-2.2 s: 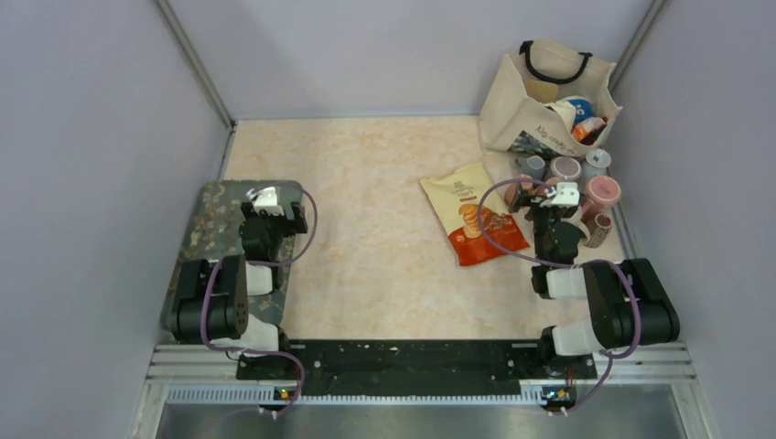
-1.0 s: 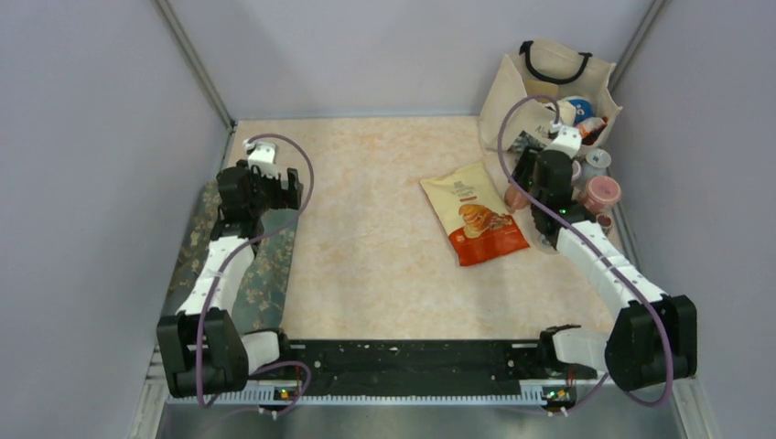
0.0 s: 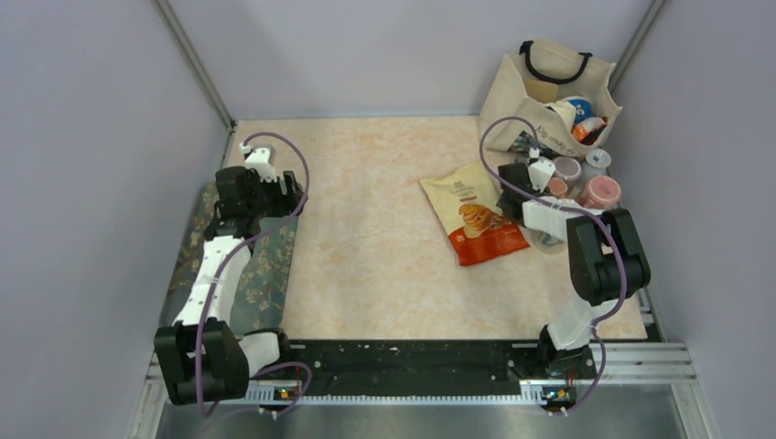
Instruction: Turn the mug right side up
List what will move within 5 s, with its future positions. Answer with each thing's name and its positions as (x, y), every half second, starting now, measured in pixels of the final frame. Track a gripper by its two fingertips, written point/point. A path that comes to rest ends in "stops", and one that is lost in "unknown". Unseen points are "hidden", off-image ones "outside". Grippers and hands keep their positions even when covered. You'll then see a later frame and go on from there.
small terracotta mug: hidden hidden (498, 146) (422, 141) (372, 140) (354, 142) (316, 158) (243, 185) (220, 197) stops
robot's left gripper: (281, 195)/(306, 195) (284, 195)/(307, 196) (293, 180)/(314, 181) (331, 155)/(342, 154) (344, 149)/(349, 147) (351, 143)/(351, 143) (327, 154)/(328, 154) (245, 175)/(246, 176) (226, 193)/(227, 193) (221, 196)/(235, 196) (220, 169)/(242, 170)
robot's right gripper: (512, 202)/(527, 210) (519, 202)/(521, 203) (501, 167)/(503, 168) (404, 164)/(406, 164) (366, 161)/(367, 161) (351, 165)/(352, 165) (344, 176)/(362, 182) (368, 199)/(395, 197) (388, 198)/(418, 192) (420, 182)/(457, 179) (529, 179)/(569, 189)

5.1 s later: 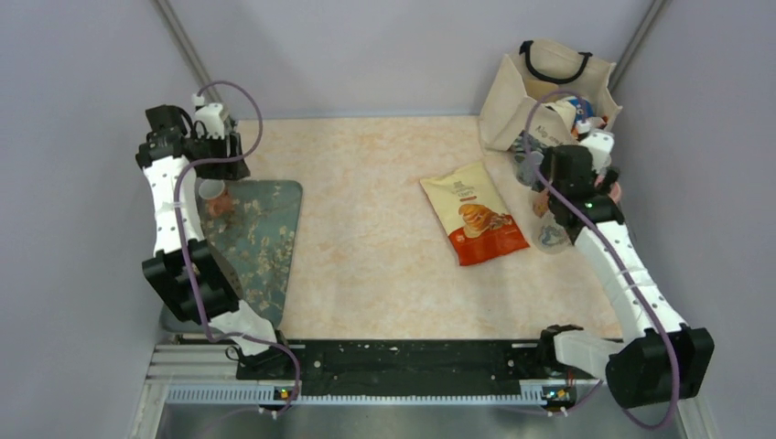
cream patterned mug: (560, 226) (560, 226) (560, 226) (542, 215) (541, 215) (540, 215) (538, 215) (515, 218) (476, 196) (421, 174) (384, 162)
bag of chips: (474, 215) (474, 215) (474, 215) (472, 215) (472, 215) (472, 215) (472, 215) (456, 213) stops
robot's left gripper: (228, 171)/(249, 172) (250, 189)/(269, 190) (257, 196)/(276, 198) (258, 194)/(277, 197) (260, 194)/(278, 196) (262, 191)/(280, 194) (261, 188)/(279, 192) (267, 188)/(283, 190) (317, 187)/(329, 188) (354, 178)/(363, 178) (361, 174)/(365, 172)
robot's right gripper: (550, 179)/(590, 192) (589, 193)/(619, 218) (559, 210)/(579, 230) (507, 219)/(529, 233) (534, 220)/(570, 215) (542, 235)/(571, 226) (539, 237)/(555, 231) (525, 234)/(530, 233) (494, 210)/(498, 210) (408, 196)/(411, 196) (381, 189)/(384, 189)

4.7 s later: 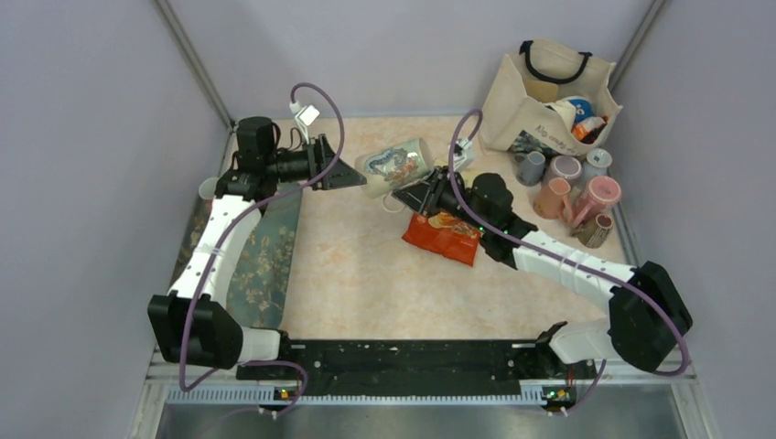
cream patterned mug: (394, 166) (376, 159) (340, 173) (272, 195) (251, 196) (249, 192) stops
tall salmon mug: (553, 199) (553, 199) (553, 199) (553, 199) (553, 199) (553, 199) (553, 199) (553, 199) (549, 198) (546, 197) (534, 184)
robot's left gripper: (358, 178)/(365, 178) (363, 170)/(364, 169) (341, 175)/(343, 175) (269, 195)/(271, 196) (258, 198)/(260, 199) (247, 181)/(264, 187) (249, 165)/(270, 174) (254, 173)/(275, 182) (262, 172)/(281, 181) (263, 170)/(283, 181) (284, 172)/(304, 183)
robot's right gripper: (394, 191)/(396, 190) (371, 183)/(373, 183) (354, 198)/(377, 196) (382, 214)/(412, 205) (413, 201)/(447, 194) (485, 188)/(524, 188) (551, 209)/(585, 210) (551, 213)/(574, 210) (540, 208)/(560, 206) (549, 215)/(551, 215) (535, 203)/(539, 204)

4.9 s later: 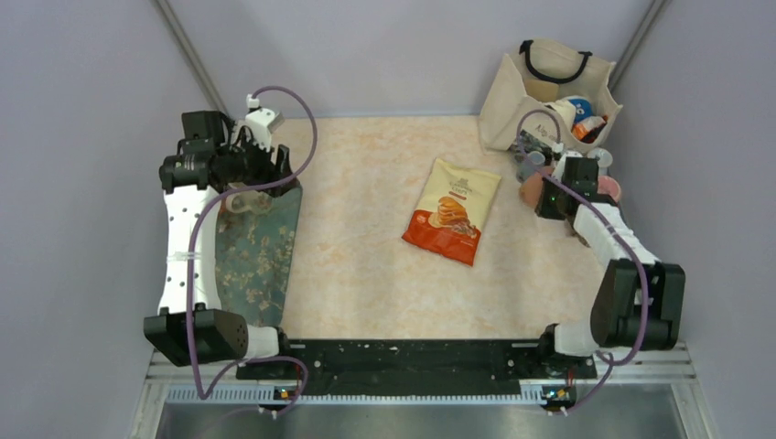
tall salmon mug: (541, 188) (476, 145) (415, 149) (374, 157) (325, 171) (248, 215) (216, 237) (211, 235) stops
small brown mug: (595, 230) (595, 230) (595, 230) (595, 230) (595, 230) (595, 230) (595, 230) (595, 230) hidden (605, 228) (617, 229)
robot's left gripper: (279, 171)/(299, 182) (330, 171)/(346, 181) (355, 163)/(365, 166) (363, 160)/(366, 160) (341, 163)/(342, 163) (246, 226)/(248, 227) (221, 242)/(222, 243) (211, 232)/(224, 234) (204, 206)/(226, 211) (211, 195)/(235, 202) (216, 194)/(240, 200)
robot's right gripper: (538, 210)/(541, 210) (470, 167)/(472, 167) (389, 186)/(390, 185) (364, 187)/(365, 186) (358, 191)/(380, 186) (399, 193)/(433, 182) (410, 198)/(446, 186) (474, 177)/(514, 176) (566, 210)/(595, 230) (578, 217)/(595, 229) (588, 219)/(588, 219)

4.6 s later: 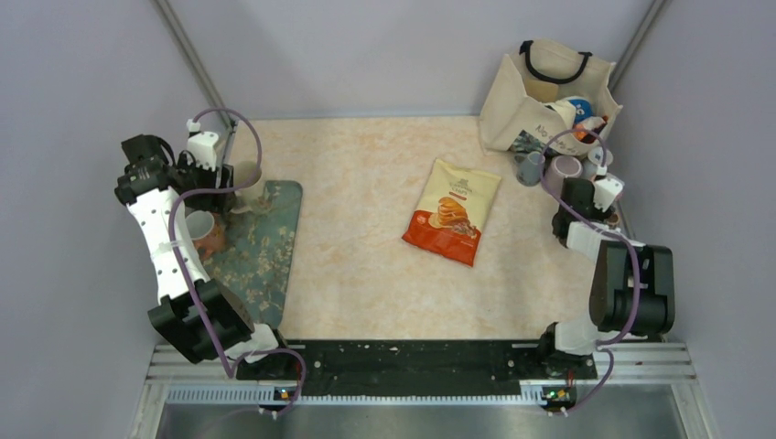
pink patterned mug: (597, 199) (593, 195) (589, 190) (589, 190) (588, 190) (588, 190) (587, 189) (588, 189) (588, 189) (587, 191) (577, 204)
small brown mug: (605, 228) (621, 230) (637, 232) (638, 232) hidden hidden hidden hidden (638, 232) (638, 232) hidden
robot's left gripper: (213, 195)/(237, 201) (219, 193)/(242, 200) (225, 189)/(249, 196) (235, 187)/(258, 195) (236, 186)/(260, 196) (236, 185)/(259, 195) (236, 184)/(259, 194) (237, 184)/(260, 194) (244, 184)/(266, 195) stops
robot's right gripper: (577, 217)/(592, 227) (587, 213)/(587, 213) (579, 201)/(579, 201) (577, 201)/(605, 217) (590, 201)/(618, 214) (591, 201)/(615, 210) (579, 198)/(598, 205) (603, 171)/(626, 178) (616, 165)/(641, 187) (597, 174)/(616, 194) (574, 196)/(593, 214)

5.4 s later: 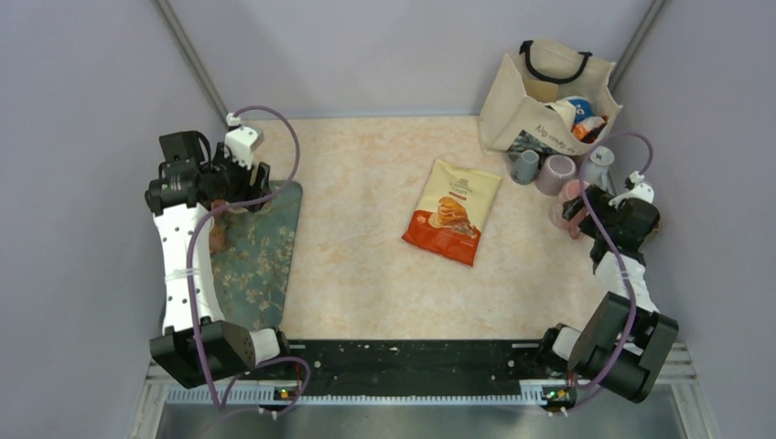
pink patterned mug: (574, 205) (574, 205) (574, 203) (578, 200) (562, 190) (450, 164) (396, 151) (380, 143) (368, 141) (311, 184) (253, 232)
robot's left gripper: (249, 181)/(272, 193) (248, 179)/(271, 193) (250, 180)/(272, 194) (260, 182)/(281, 195) (296, 194)/(315, 204) (335, 168)/(348, 173) (353, 163)/(361, 162) (357, 152)/(361, 150) (357, 144)/(357, 144) (316, 183)/(317, 184) (255, 234)/(256, 235)
robot's right gripper: (567, 203)/(596, 220) (577, 218)/(606, 228) (572, 225)/(590, 228) (573, 220)/(578, 221) (550, 207)/(554, 210) (449, 187)/(453, 187) (392, 176)/(395, 175) (374, 168)/(376, 167) (361, 164)/(362, 165) (357, 196)/(382, 198) (371, 199)/(403, 191)

